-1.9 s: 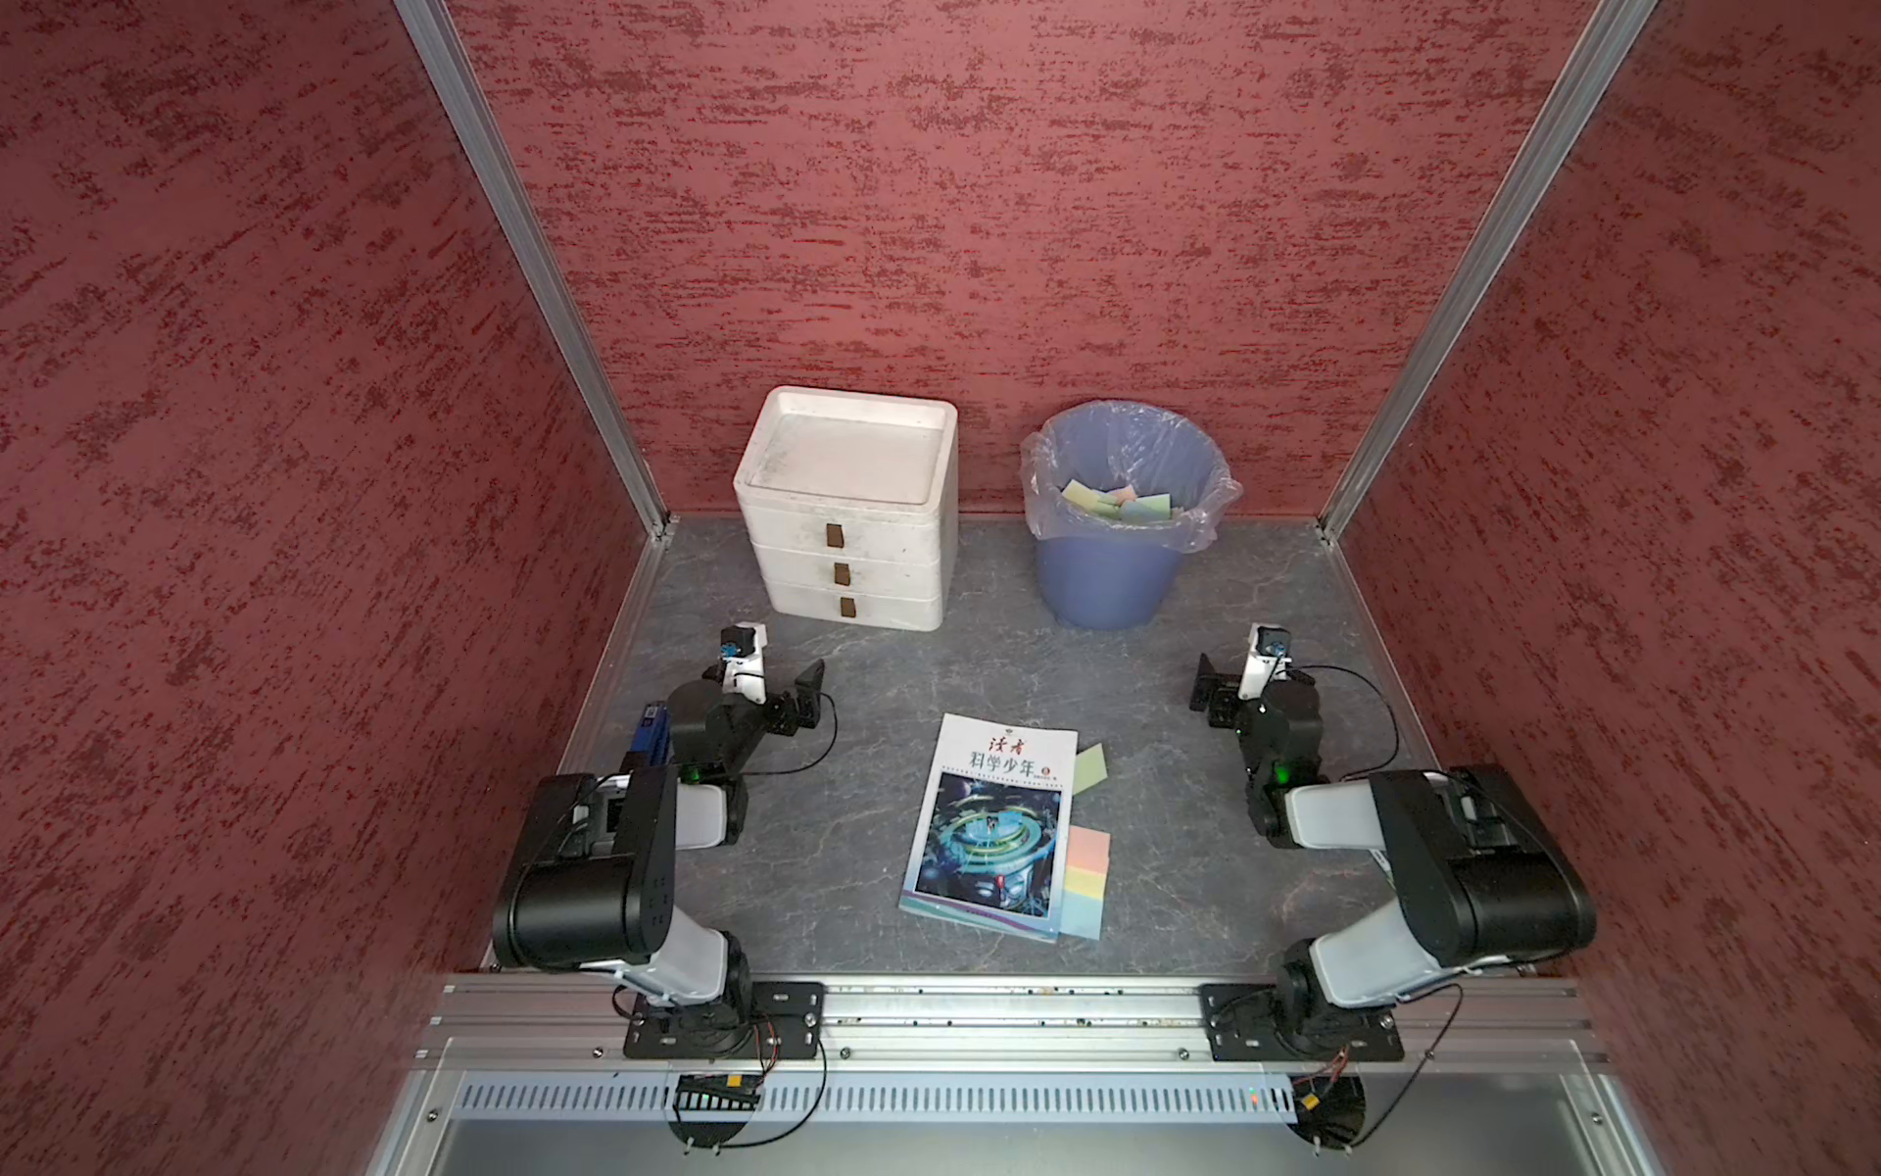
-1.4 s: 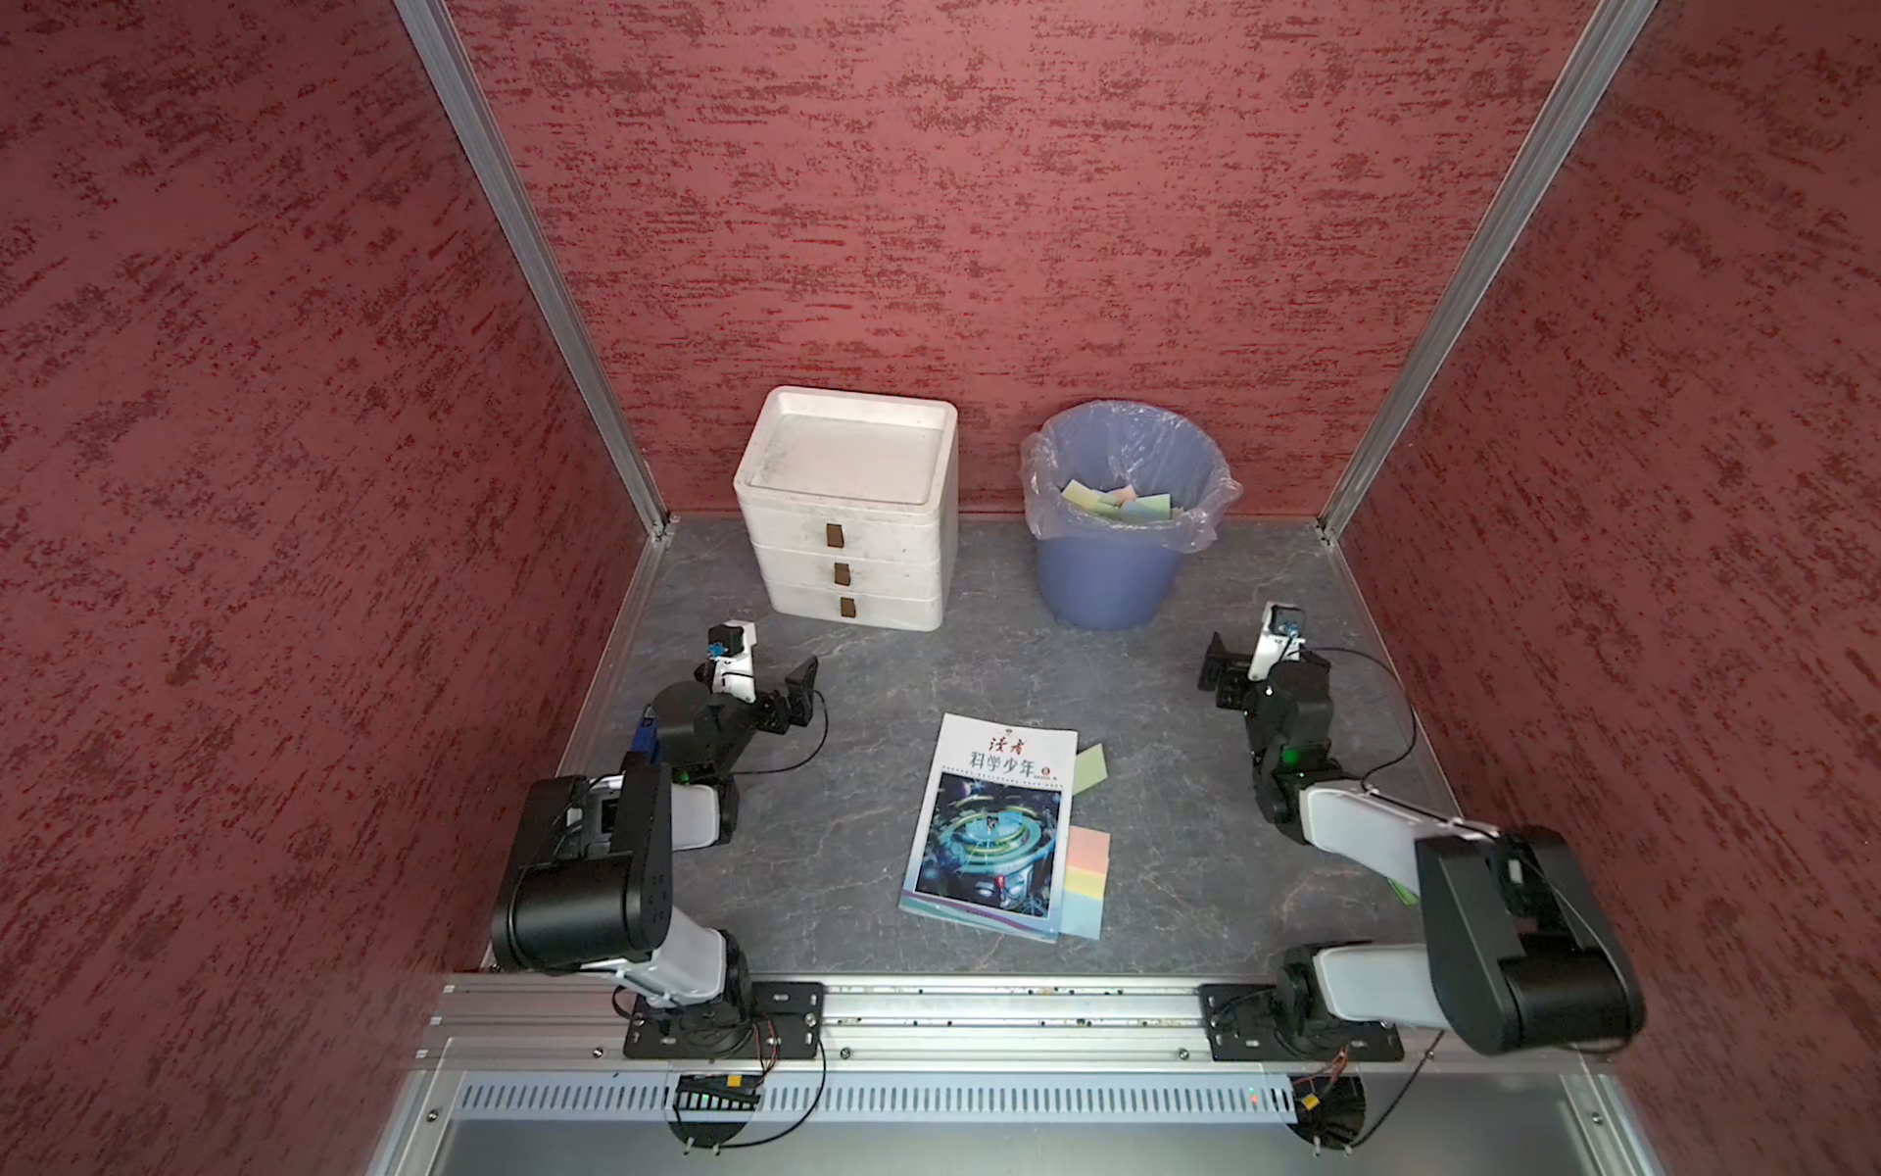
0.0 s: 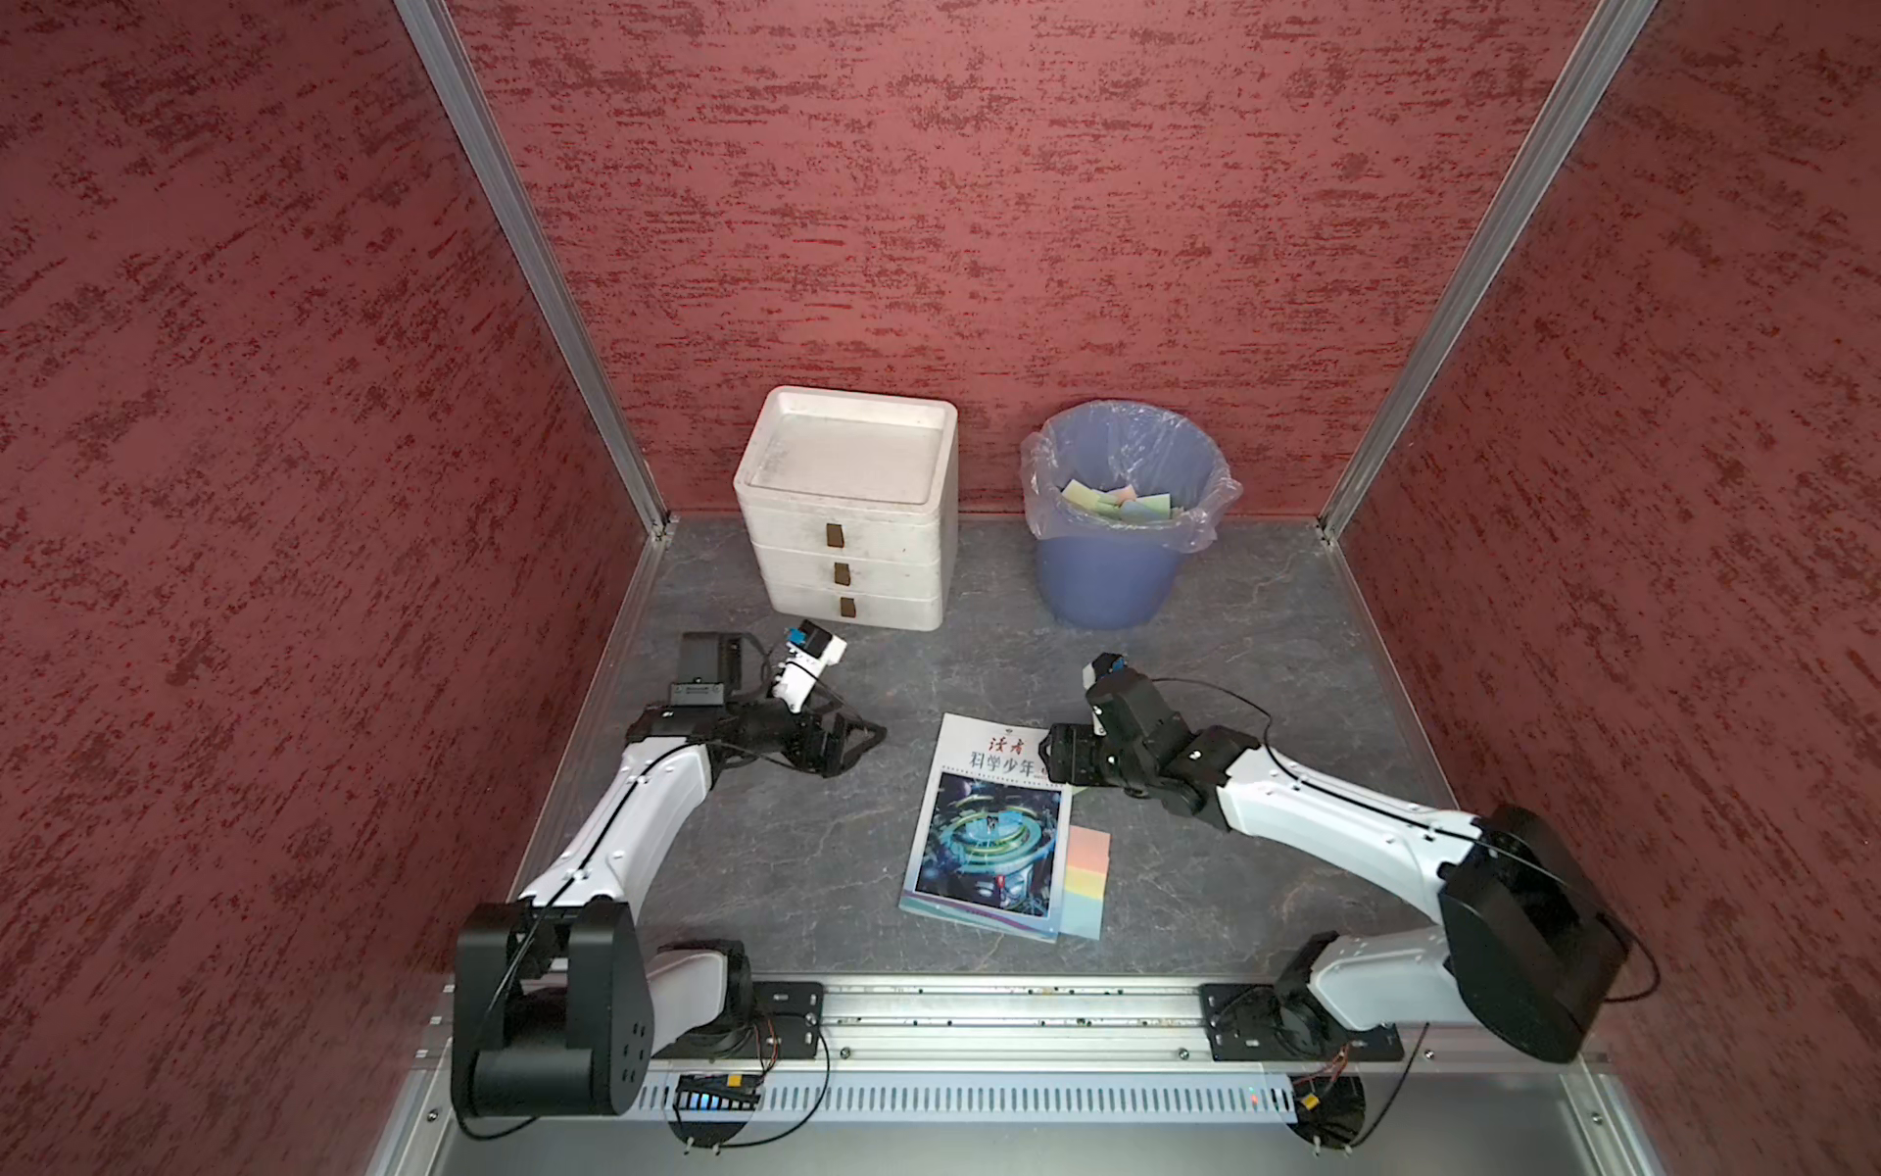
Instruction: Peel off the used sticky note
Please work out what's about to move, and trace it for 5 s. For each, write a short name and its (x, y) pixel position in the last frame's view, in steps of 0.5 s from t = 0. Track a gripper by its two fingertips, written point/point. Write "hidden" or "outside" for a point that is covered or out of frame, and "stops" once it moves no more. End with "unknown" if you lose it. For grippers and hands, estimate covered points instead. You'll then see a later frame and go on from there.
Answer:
magazine: (991, 826) (989, 826) (985, 827) (982, 829) (982, 829) (982, 828) (981, 826) (978, 822) (972, 817) (956, 817) (947, 817)
pink sticky note: (1082, 847) (1080, 847) (1076, 846) (1073, 844) (1075, 846) (1076, 847) (1076, 847) (1075, 846) (1066, 840) (1045, 833) hidden
robot's left gripper: (840, 701)/(881, 732) (903, 761)/(935, 800) (911, 762)/(936, 791) (918, 779)/(936, 806) (917, 779)/(934, 806) (917, 779)/(933, 806) (910, 778)/(927, 804) (870, 739)/(889, 762) (851, 729)/(870, 750) (809, 686)/(831, 705) (809, 683)/(831, 702)
robot's right gripper: (1042, 749)/(1095, 751) (1034, 770)/(1085, 775) (1019, 770)/(1063, 776) (1021, 769)/(1066, 775) (1028, 755)/(1070, 764) (1020, 759)/(1054, 768) (999, 773)/(1034, 777) (980, 772)/(993, 773) (928, 764)/(949, 763) (870, 786)/(920, 775) (828, 804)/(891, 787)

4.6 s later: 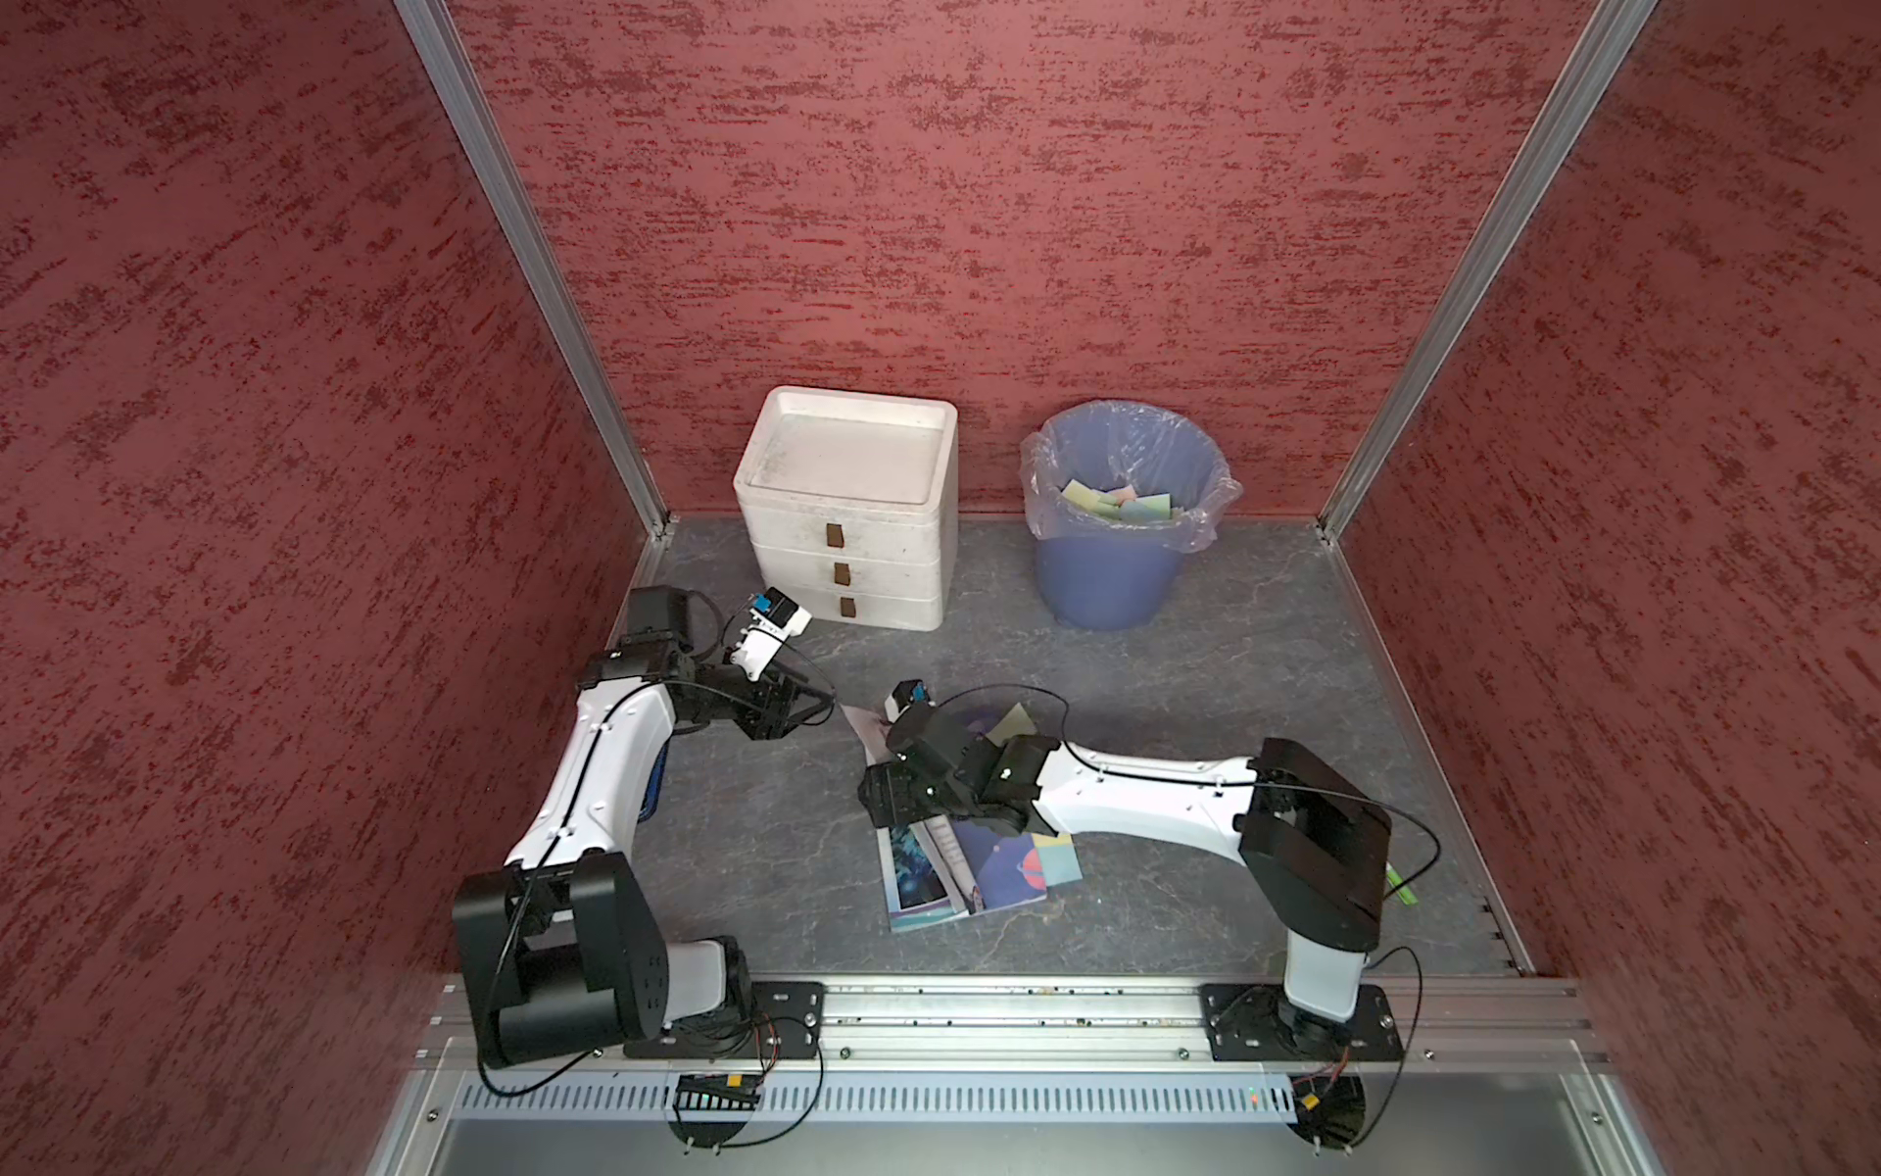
magazine: (952, 817) (946, 817) (922, 820) (877, 851) (885, 846) (907, 829) (915, 808) stops
green sticky note: (1011, 729) (1008, 729) (977, 724) (963, 721) (982, 717) (1009, 712) hidden (1055, 747) stops
pink sticky note: (1040, 832) hidden hidden (1008, 773) hidden hidden (1070, 826) stops
robot's left gripper: (806, 682)/(829, 701) (812, 686)/(833, 705) (813, 703)/(833, 726) (800, 806)/(815, 831) (783, 808)/(798, 836) (817, 767)/(830, 796) (854, 717)/(868, 747) (925, 717)/(940, 758) (977, 762)/(986, 780) (1003, 731)/(1006, 736) (1014, 725)/(1016, 727)
robot's right gripper: (862, 792)/(914, 779) (820, 808)/(883, 791) (785, 822)/(845, 809) (780, 849)/(839, 832) (825, 809)/(876, 802) (884, 782)/(918, 782) (960, 784)/(1001, 788) (1058, 716)/(1101, 728) (1067, 737)/(1092, 746) (1065, 722)/(1076, 725) (1070, 719)/(1073, 719)

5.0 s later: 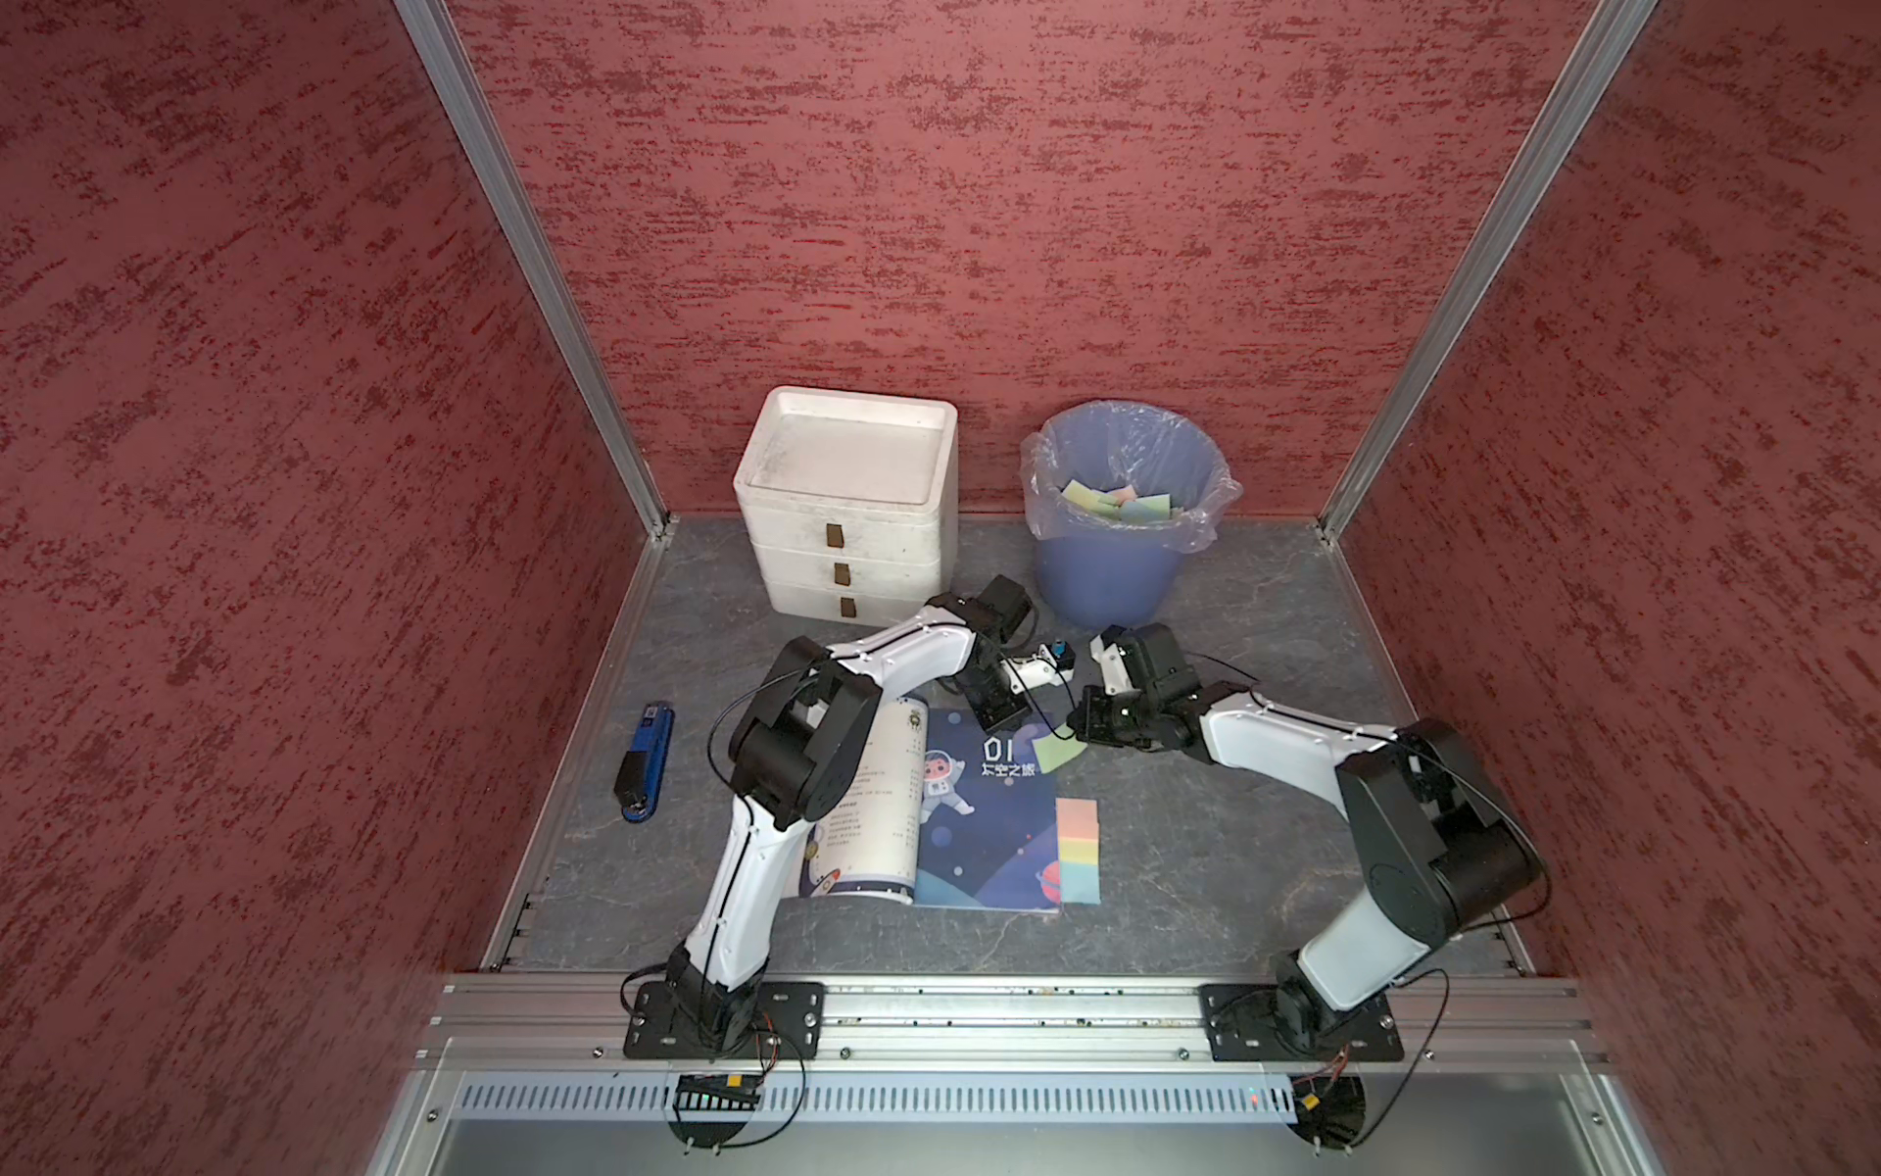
green sticky note: (1058, 750) (1057, 752) (1059, 765) (1092, 729) (1161, 603) (1142, 563) (1122, 524) (1111, 500) stops
robot's left gripper: (1014, 725)/(1016, 727) (1015, 726)/(1015, 726) (1014, 726)/(1014, 726) (1013, 726)/(1013, 726) (968, 701)/(979, 723) (867, 727)/(896, 773) (846, 755)/(874, 801) (840, 762)/(862, 802) (831, 778)/(845, 802) stops
robot's right gripper: (1070, 719)/(1073, 719) (1072, 727)/(1075, 728) (1064, 745)/(1067, 745) (1085, 751)/(1088, 751) (1183, 576)/(1187, 577) (1166, 439)/(1170, 440) (1111, 423)/(1153, 428) (1119, 450)/(1187, 455) (1091, 675)/(1147, 688) (1029, 775)/(1073, 788) (1019, 784)/(1060, 797)

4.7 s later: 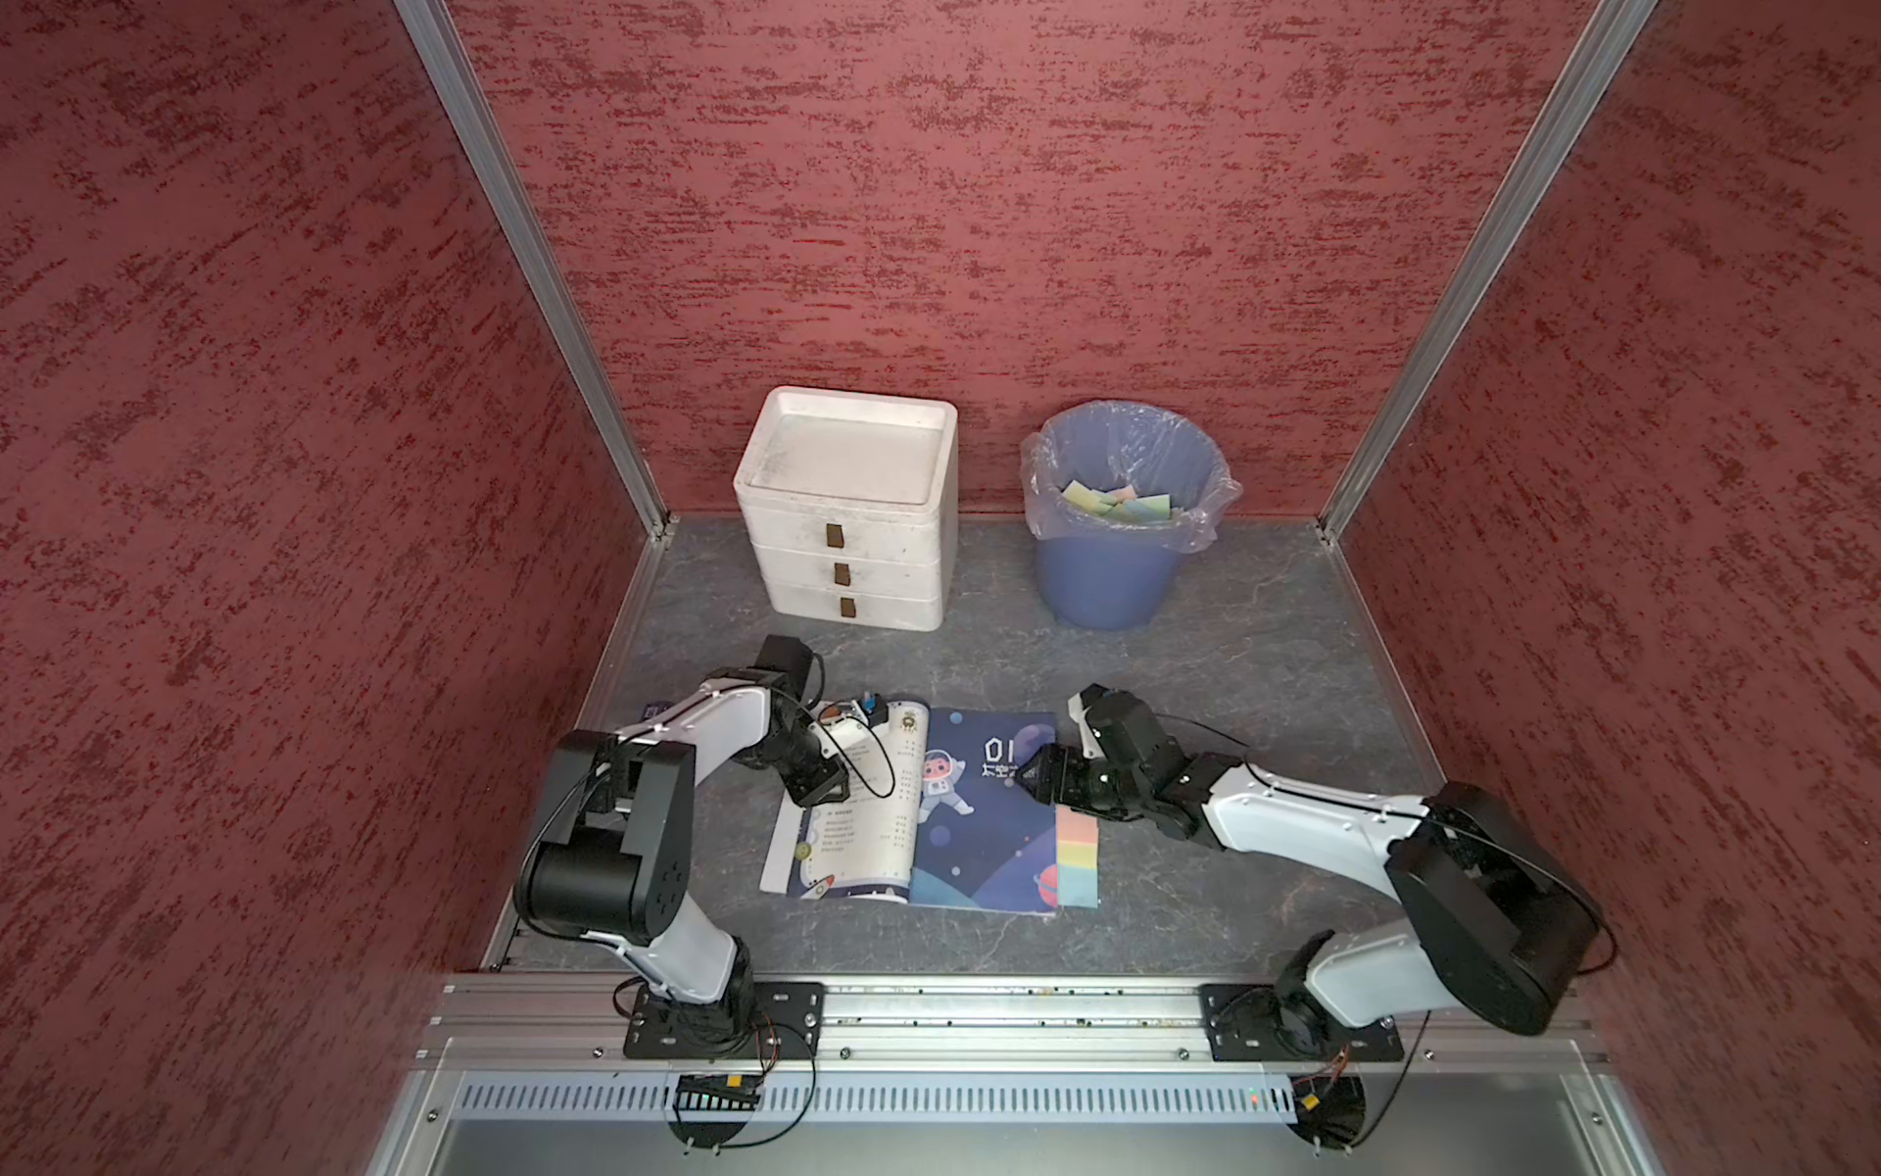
magazine: (917, 806) (917, 806) (911, 806) (911, 805) (919, 802) (927, 800) (973, 800) stops
pink sticky note: (1070, 820) (1070, 820) hidden hidden hidden (1085, 829) (1127, 841) (1137, 844) (1137, 844) (1137, 844) hidden
robot's left gripper: (833, 778)/(844, 798) (833, 778)/(844, 798) (833, 778)/(844, 798) (833, 778)/(843, 798) (833, 778)/(843, 798) (835, 779)/(845, 798) (839, 789)/(849, 807) (834, 787)/(844, 805) (804, 737)/(815, 754) (871, 748)/(879, 768) (875, 792)/(883, 809)
robot's right gripper: (1016, 777)/(1059, 789) (1023, 801)/(1065, 812) (1002, 809)/(1043, 818) (990, 816)/(1029, 824) (980, 808)/(1011, 814) (1005, 810)/(1007, 810) (1026, 790)/(1029, 790) (928, 768)/(971, 766) (870, 771)/(928, 768) (977, 760)/(1032, 766) (1073, 820)/(1130, 838)

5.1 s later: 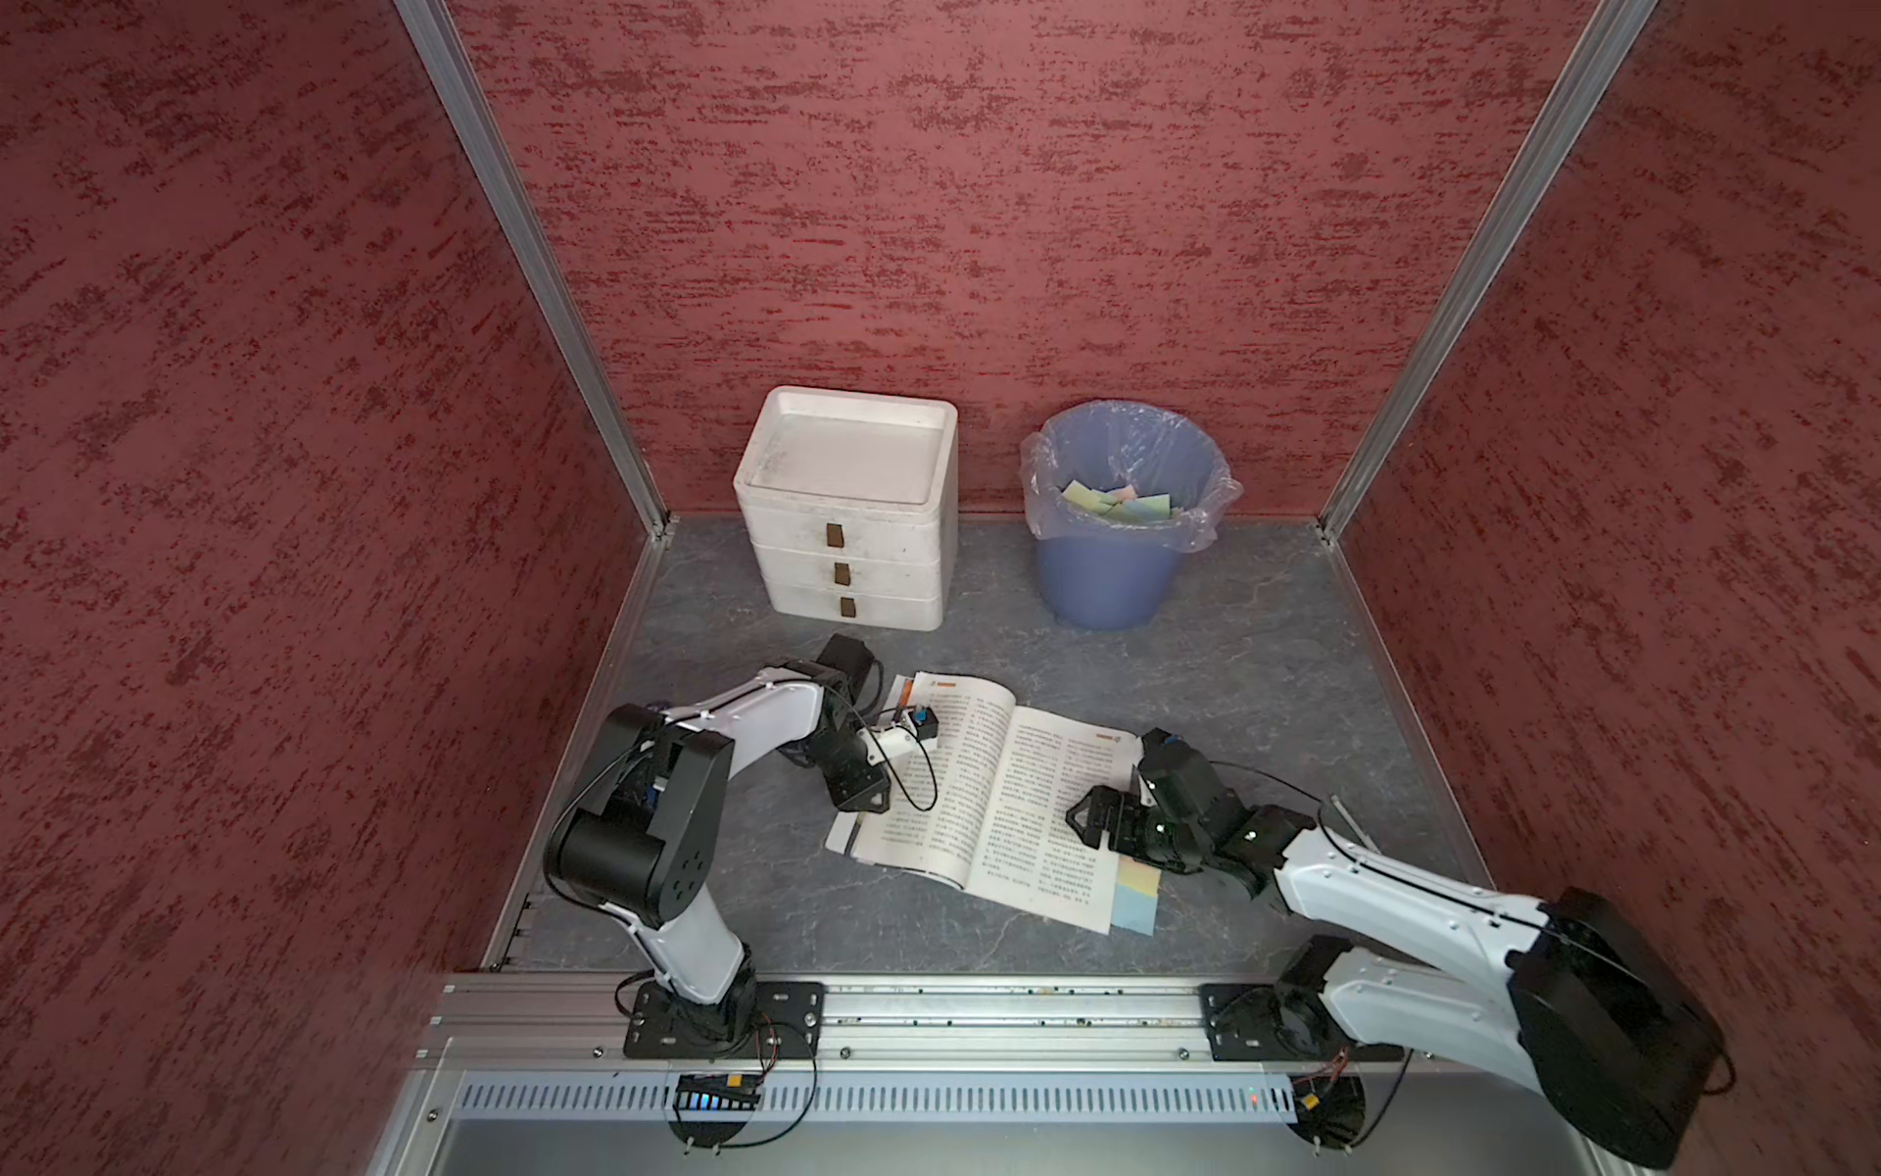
magazine: (985, 803) (982, 800) (979, 797) (979, 797) (976, 797) (976, 797) (976, 797) (972, 797) (950, 796) (932, 791) (932, 791)
pink sticky note: hidden hidden (1126, 835) (1126, 835) (1126, 835) (1126, 835) (1126, 835) (1121, 830) (1100, 809) (1079, 800) (1079, 800)
robot's left gripper: (876, 792)/(883, 809) (876, 792)/(883, 810) (876, 792)/(883, 810) (863, 788)/(871, 804) (817, 765)/(827, 777) (856, 729)/(866, 741) (899, 749)/(908, 763) (1006, 768)/(1012, 782) (992, 758)/(998, 771) (978, 757)/(985, 770) (1025, 756)/(1030, 765)
robot's right gripper: (1069, 818)/(1125, 836) (1059, 803)/(1109, 821) (1052, 811)/(1100, 828) (997, 780)/(1042, 789) (906, 770)/(961, 771) (877, 758)/(928, 758) (1012, 747)/(1063, 755) (1081, 772)/(1132, 792) (1045, 743)/(1086, 759) (1060, 723)/(1101, 741) (1087, 756)/(1121, 777)

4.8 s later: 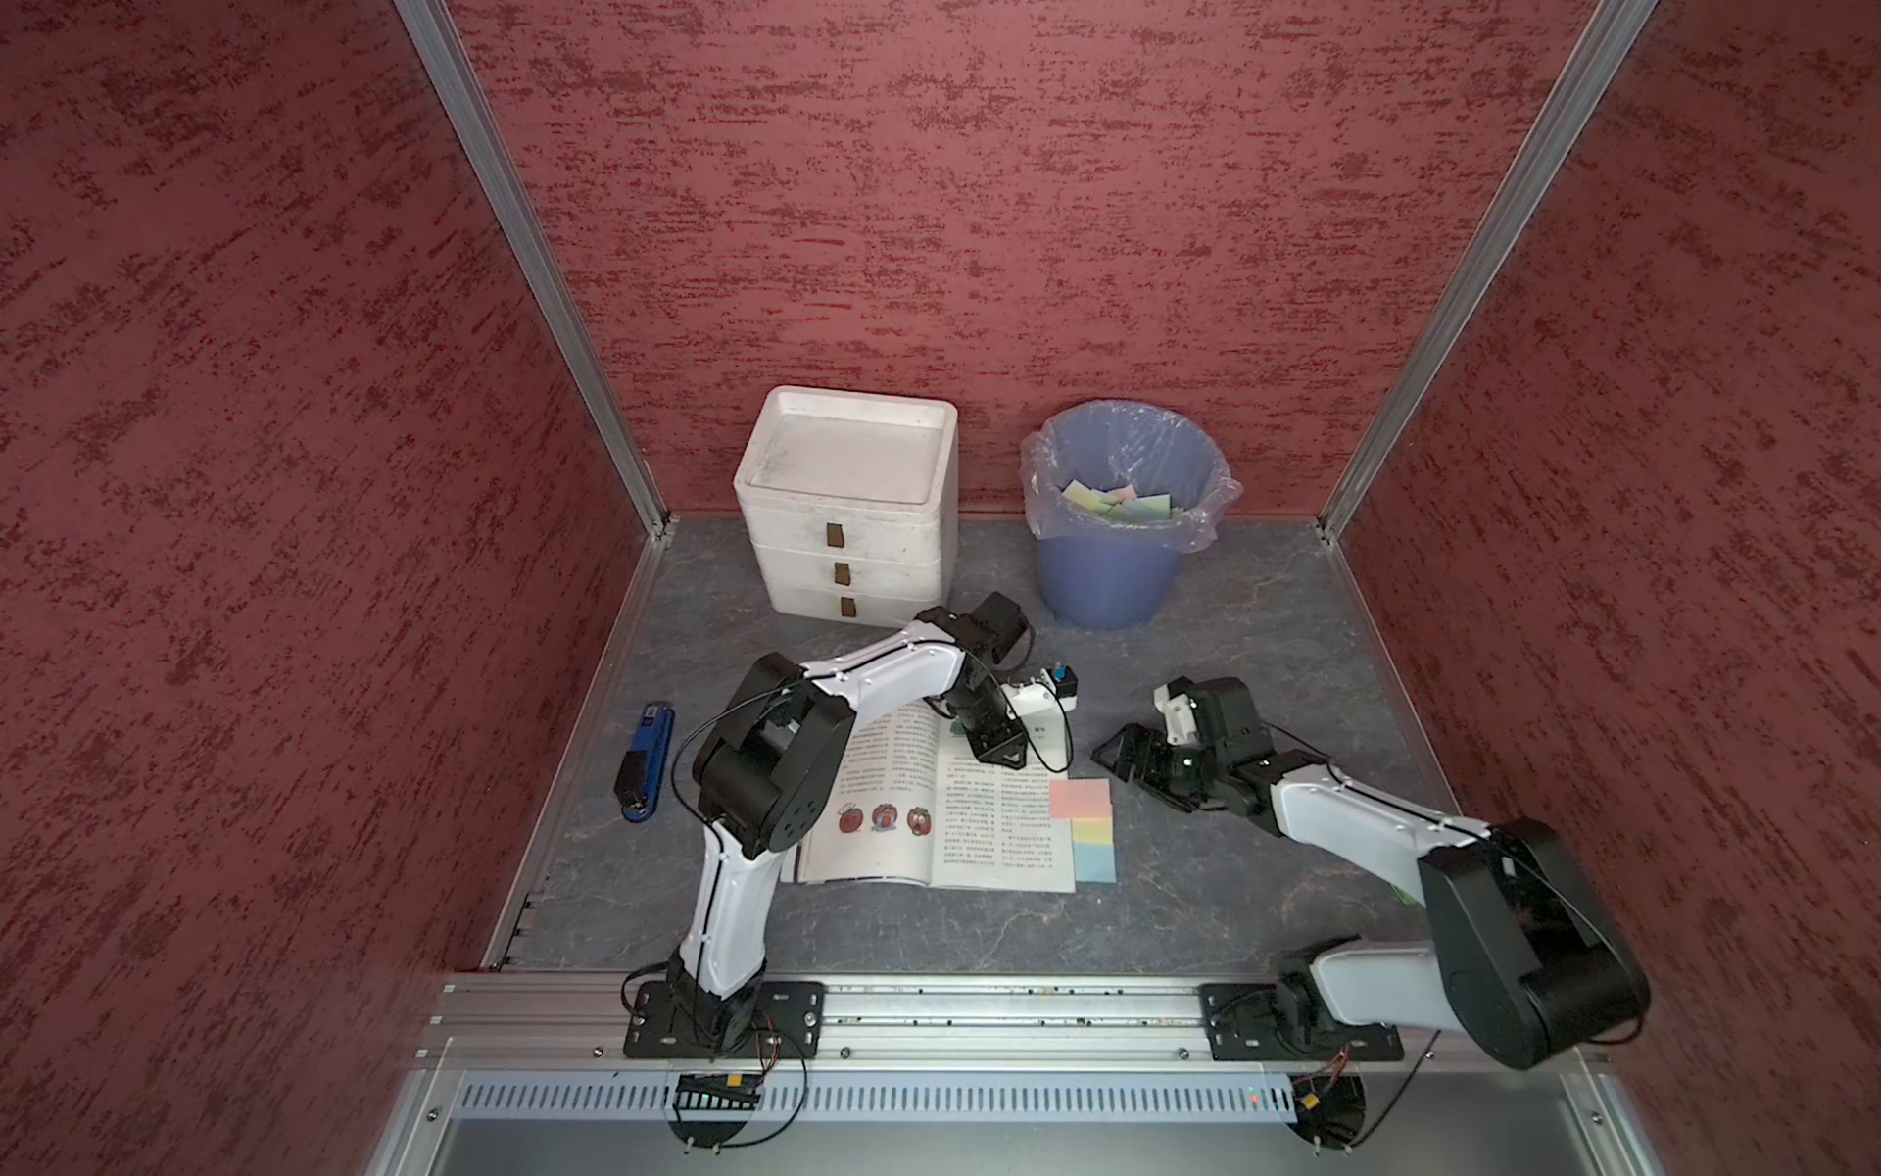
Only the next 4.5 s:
pink sticky note: (1079, 800) (1079, 800) (1079, 800) (1078, 800) (1076, 800) (1088, 766) (1102, 724) (1117, 682) (1123, 602) (1129, 523)
robot's left gripper: (1014, 753)/(1020, 765) (1036, 743)/(1040, 750) (1046, 736)/(1049, 742) (1047, 736)/(1050, 742) (1048, 738)/(1050, 742) (1048, 738)/(1050, 741) (1045, 736)/(1047, 740) (946, 681)/(963, 707) (874, 739)/(895, 766) (848, 761)/(868, 789)
robot's right gripper: (1094, 754)/(1133, 776) (1082, 755)/(1103, 769) (1085, 764)/(1093, 769) (1079, 775)/(1080, 775) (1065, 785)/(1068, 785) (1052, 795)/(1054, 795) (1047, 810)/(1049, 809) (1124, 659)/(1127, 659) (1152, 444)/(1154, 445) (1125, 433)/(1129, 434)

